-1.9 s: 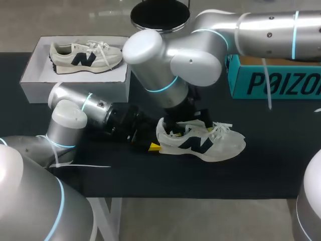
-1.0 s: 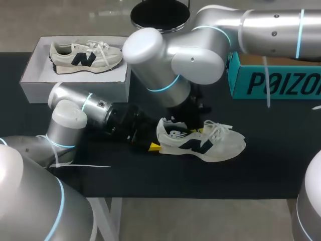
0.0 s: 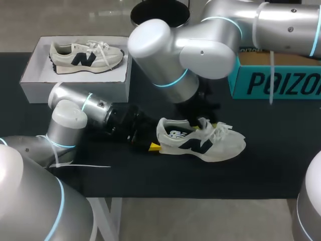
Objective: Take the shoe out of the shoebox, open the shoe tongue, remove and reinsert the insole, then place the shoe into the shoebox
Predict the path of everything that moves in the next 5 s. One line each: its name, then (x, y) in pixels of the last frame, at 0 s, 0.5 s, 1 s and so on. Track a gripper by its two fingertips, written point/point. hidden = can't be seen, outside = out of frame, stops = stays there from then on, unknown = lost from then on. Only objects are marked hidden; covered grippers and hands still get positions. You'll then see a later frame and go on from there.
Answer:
robot's right gripper: (203, 129)/(214, 127) (191, 125)/(214, 121) (190, 124)/(209, 120) (201, 122)/(203, 121) (209, 116)/(210, 116) (225, 116)/(226, 116) (225, 111)/(234, 110) (215, 110)/(241, 108) (207, 109)/(234, 107) (202, 113)/(228, 111) (210, 113)/(219, 112)

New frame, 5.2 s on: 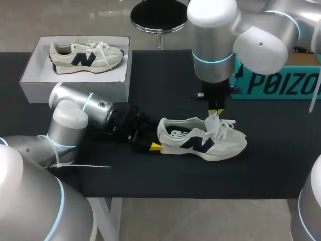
robot's right gripper: (216, 113)/(217, 112) (209, 112)/(221, 111) (186, 106)/(213, 101) (169, 118)/(191, 108) (173, 118)/(187, 109) (175, 123)/(181, 114) (178, 124)/(181, 120) (180, 124)/(180, 124) (184, 130)/(184, 130) (183, 128)/(185, 123) (183, 125)/(183, 125)

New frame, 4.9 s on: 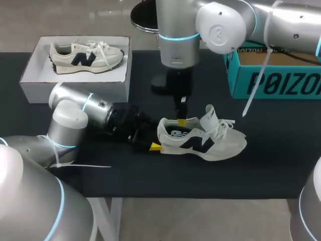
robot's right gripper: (183, 125)/(183, 125) (183, 125)/(183, 125) (183, 126)/(183, 126) (182, 129)/(182, 128) (186, 127)/(186, 126) (186, 123)/(186, 122) (187, 128)/(187, 128) (191, 133)/(191, 133) (196, 129)/(197, 129) (194, 132)/(194, 132) (193, 138)/(195, 131)

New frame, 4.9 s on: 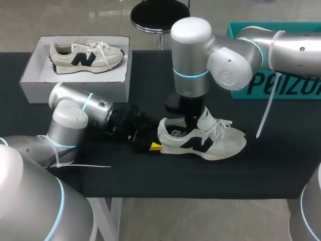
black insole with white logo: (203, 142) (202, 143) (202, 144) (202, 144) (202, 142) (201, 136) (195, 129) (187, 126) stops
robot's right gripper: (193, 137)/(195, 130) (191, 144)/(193, 137) (190, 143)/(191, 141) (192, 142)/(192, 142) (194, 133)/(195, 133) (201, 129)/(201, 128) (194, 115)/(194, 115) (181, 110)/(181, 110) (177, 113)/(177, 113) (176, 118)/(181, 110) (179, 117)/(184, 108)

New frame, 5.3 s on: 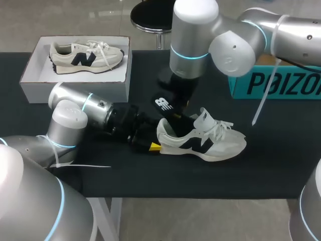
black insole with white logo: (185, 126) (185, 126) (185, 126) (185, 126) (186, 111) (188, 91) (189, 82) (178, 68) (173, 57) (174, 51) (176, 46)
robot's right gripper: (178, 116)/(183, 107) (173, 118)/(180, 108) (175, 119)/(181, 108) (176, 114)/(176, 113) (178, 102)/(179, 102) (183, 72)/(184, 71) (187, 71)/(187, 71) (176, 58)/(176, 57) (175, 41)/(175, 41) (184, 39)/(184, 39) (180, 36)/(180, 35)

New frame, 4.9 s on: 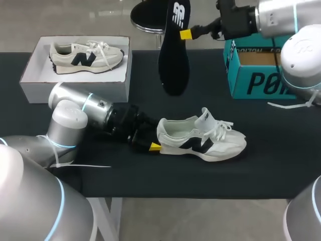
black insole with white logo: (175, 46) (184, 47) (189, 48) (187, 47) stops
robot's left gripper: (167, 132)/(161, 148) (167, 132)/(161, 148) (167, 132)/(161, 148) (167, 132)/(161, 148) (166, 132)/(161, 149) (157, 129)/(149, 147) (158, 117)/(150, 134) (155, 116)/(146, 133) (153, 113)/(143, 131) (166, 105)/(156, 124) (176, 106)/(166, 124)
robot's right gripper: (181, 35)/(181, 35) (189, 35)/(189, 35) stops

